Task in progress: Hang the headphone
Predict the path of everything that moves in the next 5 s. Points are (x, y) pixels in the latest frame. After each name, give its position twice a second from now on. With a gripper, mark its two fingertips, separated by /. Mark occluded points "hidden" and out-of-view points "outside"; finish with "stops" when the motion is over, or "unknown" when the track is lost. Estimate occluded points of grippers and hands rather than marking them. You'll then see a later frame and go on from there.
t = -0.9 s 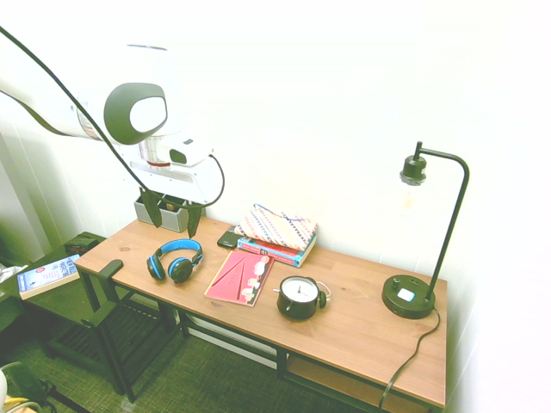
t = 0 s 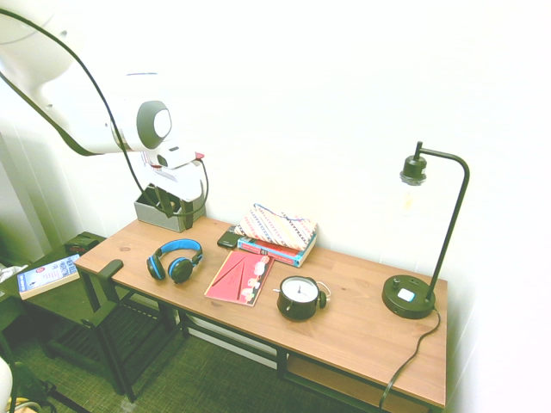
blue and black headphones: (175, 261) (175, 261) (175, 261) (175, 261) (180, 262) (187, 253) (155, 237) (127, 249) (115, 282) (102, 314) (101, 323)
gripper: (190, 226)/(172, 216) (191, 237)/(178, 224) (196, 247)/(184, 233) (189, 248)/(180, 239) (184, 248)/(180, 244) (177, 242)/(175, 241) (131, 211)/(131, 211) (81, 244)/(80, 244) (49, 302)/(48, 302) (78, 305)/(77, 305) (78, 307)/(77, 307)

